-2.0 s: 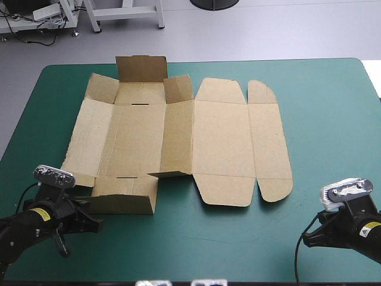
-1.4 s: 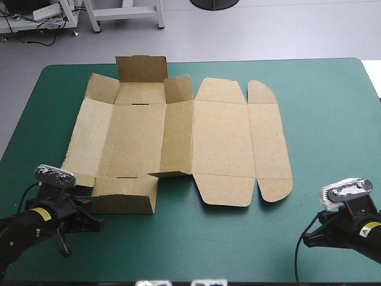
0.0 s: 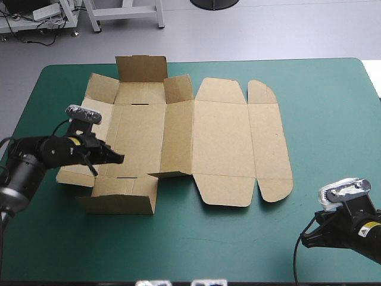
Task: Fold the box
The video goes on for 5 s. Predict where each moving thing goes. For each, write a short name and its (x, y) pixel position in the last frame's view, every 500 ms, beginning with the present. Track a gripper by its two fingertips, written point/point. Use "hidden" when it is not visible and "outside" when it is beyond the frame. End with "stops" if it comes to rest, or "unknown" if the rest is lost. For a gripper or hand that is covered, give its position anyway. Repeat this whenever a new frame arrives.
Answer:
brown cardboard box: (177, 138) (177, 138) (177, 138) (177, 138) (177, 138) (178, 138) (178, 138) (178, 138) (177, 133) (180, 129) (208, 153)
left gripper: (106, 147)/(109, 148) (111, 120)/(113, 122) (77, 112)/(78, 116) (64, 119)/(65, 123) (70, 137)/(60, 143) (79, 145)/(67, 150) (86, 145)/(77, 149) (93, 145)/(88, 148) (96, 130)/(92, 132) (101, 109)/(97, 110) (137, 101)/(134, 98)
right gripper: (316, 215)/(319, 213) (316, 215)/(319, 213) (314, 215)/(317, 213) (310, 216)/(313, 214) (308, 218)/(311, 215) (308, 219)/(311, 217) (308, 220)/(311, 218) (308, 221)/(311, 218) (308, 221)/(311, 219) (308, 221)/(311, 218) (309, 215)/(312, 213)

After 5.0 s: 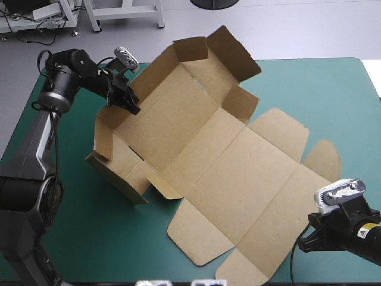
brown cardboard box: (210, 152) (191, 168) (211, 181) (199, 192) (195, 192) (195, 188) (196, 188) (195, 189) (193, 189) (192, 191) (192, 194)
left gripper: (136, 101)/(133, 98) (143, 101)/(140, 96) (166, 107)/(163, 102) (172, 127)/(171, 122) (175, 122)/(174, 117) (178, 112)/(177, 108) (181, 111)/(180, 106) (184, 112)/(183, 107) (184, 112)/(182, 107) (184, 114)/(183, 110) (183, 119)/(182, 114)
right gripper: (309, 216)/(312, 214) (311, 202)/(314, 199) (317, 178)/(321, 175) (323, 160)/(326, 157) (324, 135)/(328, 132) (312, 106)/(315, 103) (293, 97)/(295, 94) (278, 111)/(280, 109) (272, 126)/(274, 123) (264, 146)/(264, 141) (259, 152)/(260, 147)

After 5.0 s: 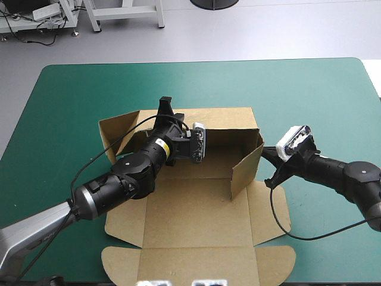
brown cardboard box: (192, 194) (192, 193) (193, 193) (194, 194) (198, 194) (200, 196) (200, 196) (198, 197) (201, 206) stops
left gripper: (183, 119)/(182, 114) (183, 119)/(182, 114) (185, 120)/(184, 115) (188, 121)/(186, 116) (185, 122)/(183, 117) (187, 123)/(185, 118) (187, 124)/(185, 119) (189, 126)/(187, 120) (202, 147)/(197, 126) (209, 176)/(205, 152) (199, 169)/(189, 149)
right gripper: (259, 152)/(260, 148) (255, 159)/(263, 148) (250, 160)/(262, 145) (245, 155)/(259, 140) (240, 141)/(257, 129) (241, 137)/(256, 129) (245, 137)/(253, 131) (246, 138)/(252, 133) (242, 143)/(247, 138) stops

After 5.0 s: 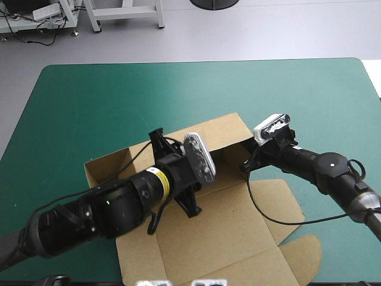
brown cardboard box: (204, 207) (210, 204) (216, 200) (222, 197) (229, 195) (242, 198) (241, 198) (241, 198) (239, 197) (239, 187) (241, 151)
left gripper: (199, 169)/(188, 148) (150, 137)/(149, 126) (101, 106)/(110, 104) (71, 86)/(86, 91) (71, 86)/(87, 91) (74, 86)/(90, 91) (74, 86)/(90, 91) (74, 86)/(90, 91) (74, 86)/(90, 91) (71, 85)/(87, 90) (60, 84)/(76, 88)
right gripper: (242, 144)/(246, 139) (252, 140)/(257, 136) (263, 136)/(268, 132) (266, 126)/(271, 123) (257, 107)/(262, 106) (251, 116)/(257, 113) (253, 105)/(266, 103) (256, 136)/(272, 131) (256, 137)/(267, 133) (260, 128)/(267, 125) (282, 90)/(288, 87)

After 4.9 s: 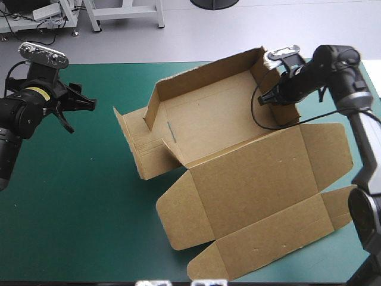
brown cardboard box: (241, 158) (242, 131) (243, 127) (240, 126) (235, 119) (229, 122) (221, 124) (204, 126) (190, 125) (180, 128) (173, 131)
left gripper: (64, 83)/(80, 87) (51, 88)/(66, 92) (92, 106)/(101, 111) (121, 102)/(124, 108) (127, 89)/(129, 96) (140, 90)/(140, 96) (148, 90)/(145, 95) (141, 89)/(136, 95) (132, 82)/(123, 88) (132, 82)/(118, 85) (128, 81)/(116, 82)
right gripper: (274, 96)/(280, 93) (306, 73)/(313, 70) (308, 70)/(315, 68) (306, 68)/(312, 65) (299, 64)/(305, 62) (284, 66)/(290, 64) (268, 68)/(274, 66) (250, 70)/(256, 68) (238, 71)/(244, 70) (228, 74)/(234, 72) (223, 76)/(229, 74)

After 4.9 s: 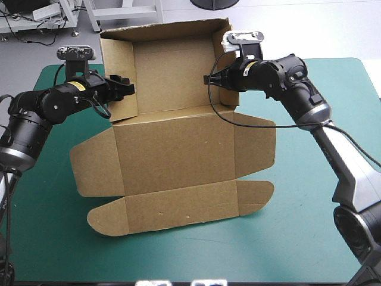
brown cardboard box: (171, 130) (181, 133) (195, 173) (192, 182) (193, 185) (193, 187) (194, 192) (196, 196) stops
left gripper: (129, 80)/(115, 82) (127, 83)/(120, 83) (142, 112)/(137, 112) (142, 122)/(137, 122) (144, 129)/(139, 129) (145, 132)/(140, 132) (147, 144)/(135, 141) (148, 144)/(128, 140) (128, 112)/(110, 112) (79, 128)/(54, 125) (50, 190)/(22, 186)
right gripper: (222, 74)/(228, 73) (231, 82)/(237, 80) (237, 109)/(243, 108) (233, 119)/(239, 117) (233, 123)/(239, 121) (232, 125)/(238, 124) (225, 134)/(239, 130) (222, 138)/(245, 131) (238, 121)/(260, 114) (250, 114)/(272, 105) (243, 118)/(264, 110)

